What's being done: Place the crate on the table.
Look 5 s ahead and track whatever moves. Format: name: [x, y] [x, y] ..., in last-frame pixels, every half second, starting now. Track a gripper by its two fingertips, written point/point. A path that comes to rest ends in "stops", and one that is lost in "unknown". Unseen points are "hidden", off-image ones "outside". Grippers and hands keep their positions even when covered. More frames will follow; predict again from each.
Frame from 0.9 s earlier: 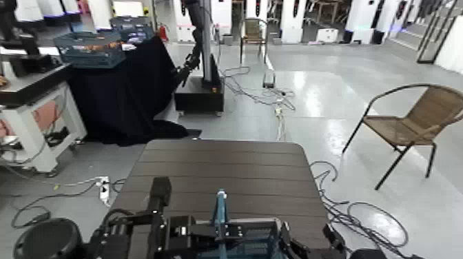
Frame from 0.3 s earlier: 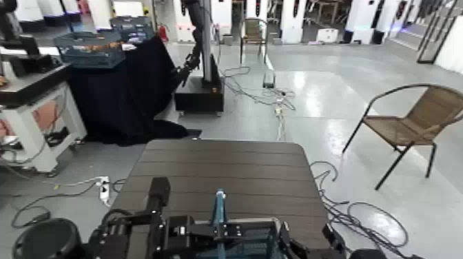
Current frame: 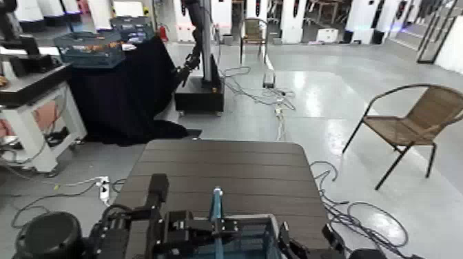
blue crate with handles: [219, 253] [220, 242] [223, 229] [223, 220] [222, 214] [223, 214] [225, 218] stops
robot's left gripper: [238, 230]/[238, 229] [240, 213]/[240, 212] [244, 199]/[245, 198] [244, 190]/[244, 190] [241, 184]/[241, 184] [240, 185]/[241, 184] [232, 188]/[235, 177] [223, 188]/[227, 171] [202, 177]/[211, 166] [160, 174]/[179, 169] [120, 183]/[151, 181]

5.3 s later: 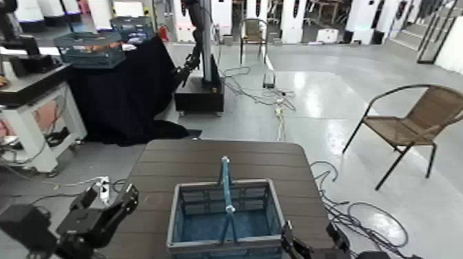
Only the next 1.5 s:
robot's left gripper: [94, 194]/[133, 191] [98, 219]/[145, 215] [105, 226]/[154, 225] [108, 223]/[157, 224]

